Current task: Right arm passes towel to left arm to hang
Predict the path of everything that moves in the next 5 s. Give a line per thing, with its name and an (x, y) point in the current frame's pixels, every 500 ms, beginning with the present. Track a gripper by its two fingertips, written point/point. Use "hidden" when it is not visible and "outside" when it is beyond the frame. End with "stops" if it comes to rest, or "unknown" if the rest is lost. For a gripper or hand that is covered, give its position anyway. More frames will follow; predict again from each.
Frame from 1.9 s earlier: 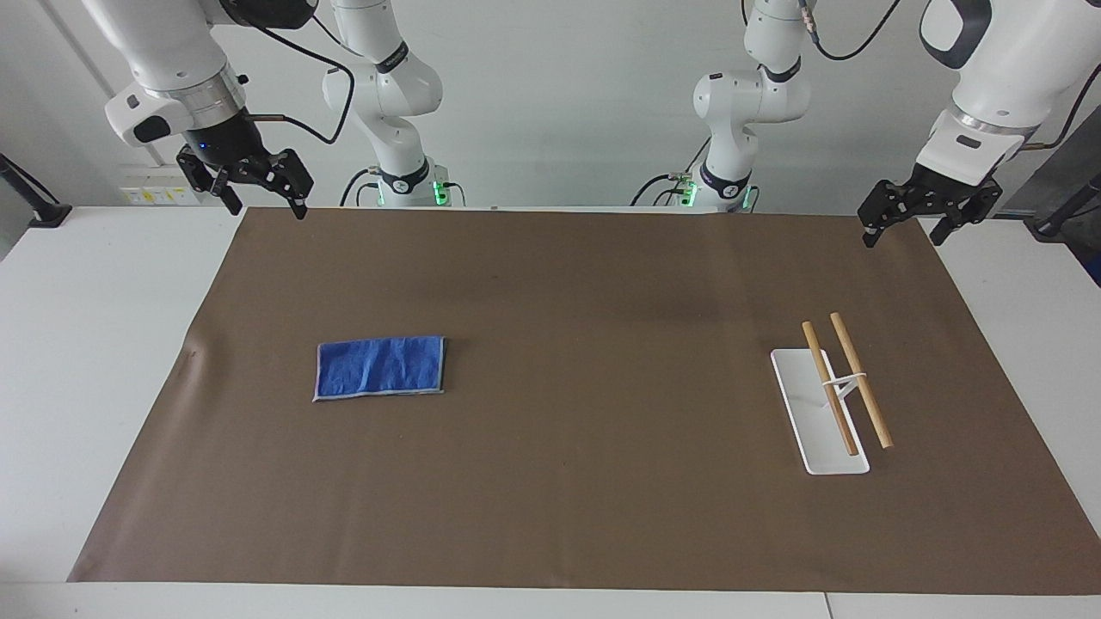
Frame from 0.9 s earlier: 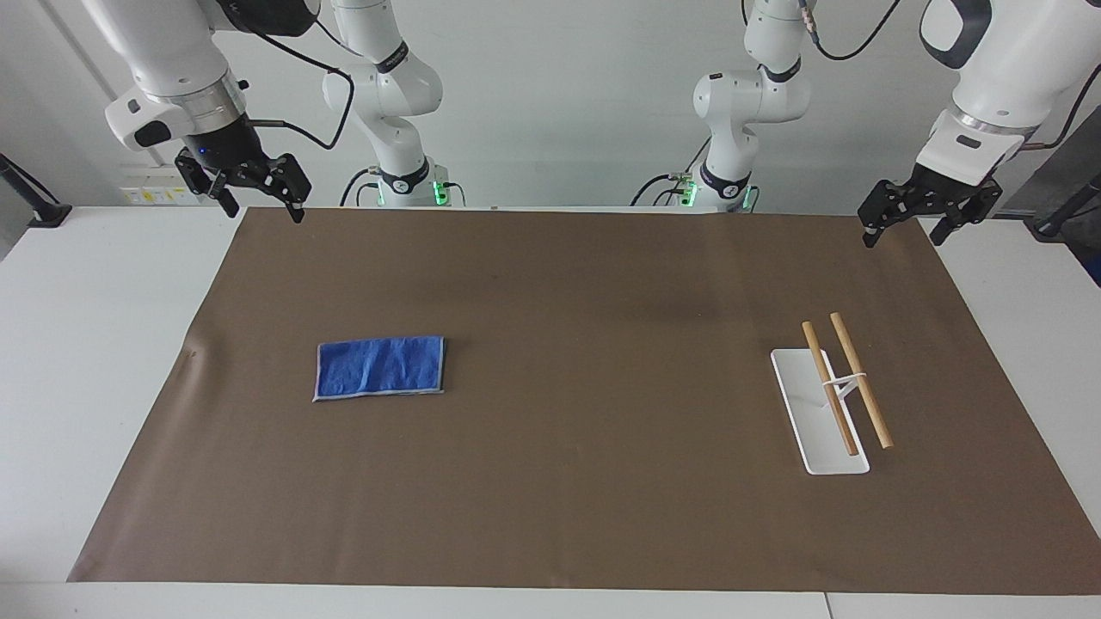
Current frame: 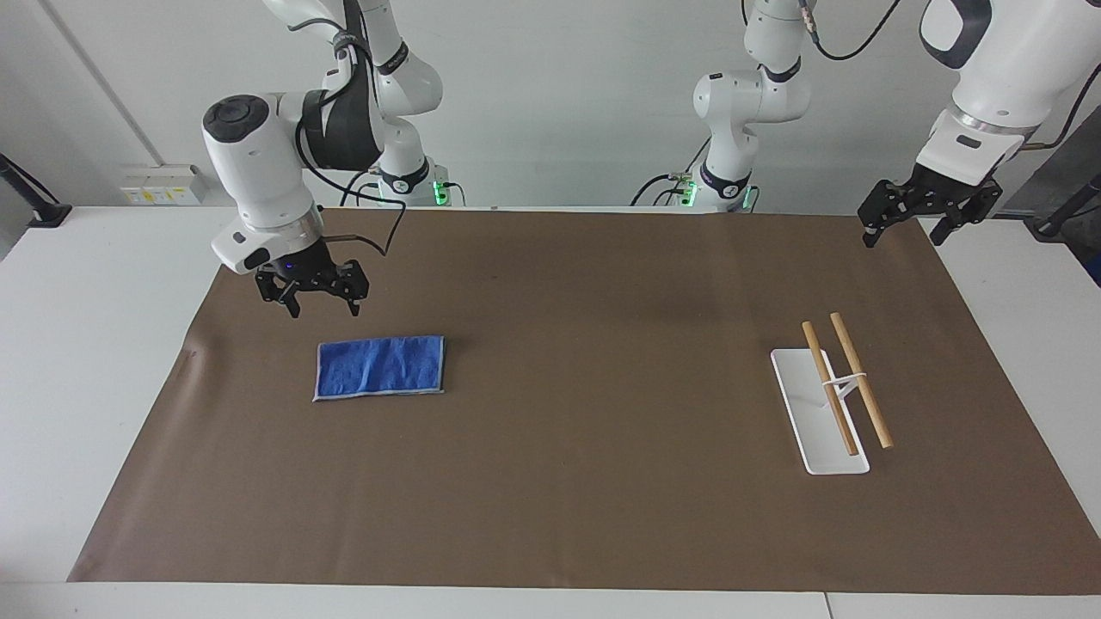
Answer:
blue towel: (380, 366) (380, 366) (380, 366) (380, 367) (382, 368) (388, 370) (413, 353) (493, 331) (590, 292) (636, 272) (660, 258)
robot's left gripper: (871, 243)/(933, 240) (871, 243)/(933, 240) (871, 243)/(933, 240) (870, 243)/(932, 240) (868, 240)/(930, 237) (857, 239)/(919, 238) (847, 239)/(907, 240) (828, 239)/(884, 244) (762, 251)/(804, 251) (720, 269)/(738, 253) (711, 284)/(705, 252)
robot's right gripper: (299, 314)/(354, 313) (320, 359)/(371, 356) (339, 366)/(386, 360) (343, 371)/(388, 363) (360, 372)/(372, 370) (363, 363)/(365, 362) (408, 339)/(410, 338) (504, 312)/(506, 311) (595, 280)/(596, 278) (647, 260)/(648, 259) (657, 251)/(658, 249)

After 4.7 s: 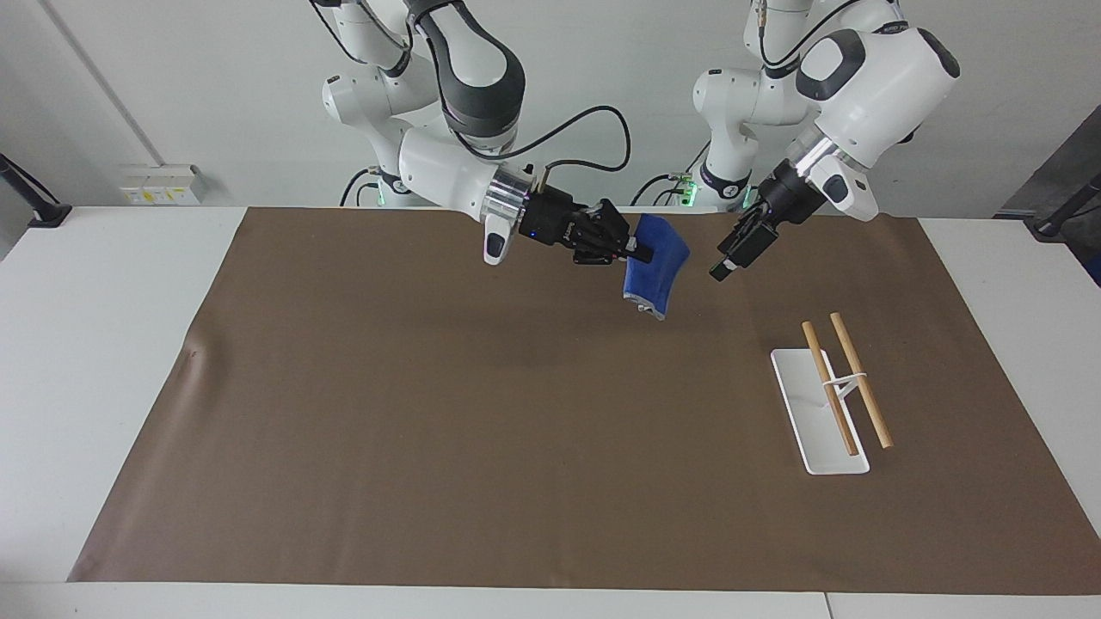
blue towel: (655, 265) (662, 255) (663, 256) (664, 258) (664, 258) (663, 265) (699, 308) (700, 338) (762, 360) (792, 368) (824, 370)
robot's left gripper: (717, 276)/(724, 253) (705, 289)/(694, 256) (697, 287)/(682, 254) (687, 285)/(673, 259) (677, 275)/(677, 275) (694, 281)/(693, 280) (704, 286)/(704, 285) (724, 323)/(724, 323) (793, 358)/(793, 358) (851, 367)/(850, 367) (881, 367)/(879, 367)
robot's right gripper: (649, 258)/(650, 257) (659, 249)/(660, 248) (656, 254)/(657, 253) (656, 254)/(657, 253) (653, 257)/(654, 256) (647, 265)/(648, 263) (589, 310)/(619, 282) (498, 359)/(547, 331) (411, 366)/(466, 342) (350, 307)/(411, 297) (287, 248)/(350, 246)

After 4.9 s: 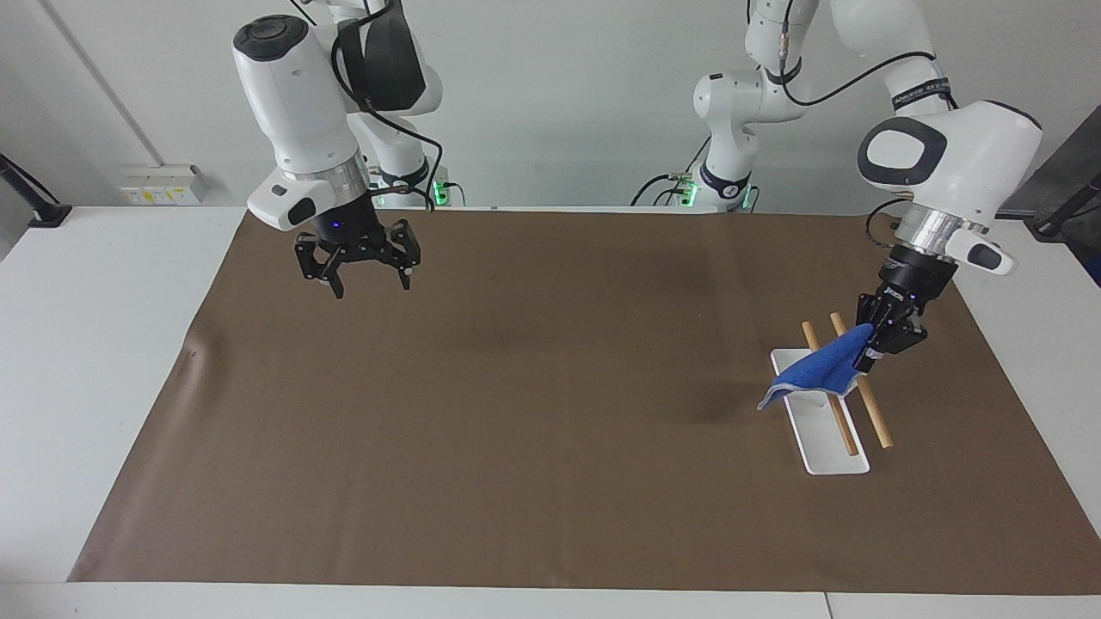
blue towel: (821, 370) (839, 372) (854, 375) (850, 378) (845, 386) stops
robot's left gripper: (875, 367)/(874, 367) (897, 366)/(896, 365) (911, 362)/(910, 361) (909, 362)/(906, 361) (933, 369)/(891, 344) (940, 369)/(889, 338) (947, 365)/(900, 333) (887, 342)/(869, 304) (807, 306)/(819, 272) (825, 266)/(870, 248) (834, 231)/(890, 223)
robot's right gripper: (299, 259)/(362, 256) (263, 227)/(324, 228) (226, 217)/(285, 221) (234, 217)/(292, 221) (234, 218)/(293, 223) (236, 219)/(296, 223) (238, 219)/(298, 223) (238, 219)/(298, 224) (237, 218)/(296, 224) (245, 218)/(304, 224) (249, 218)/(308, 224)

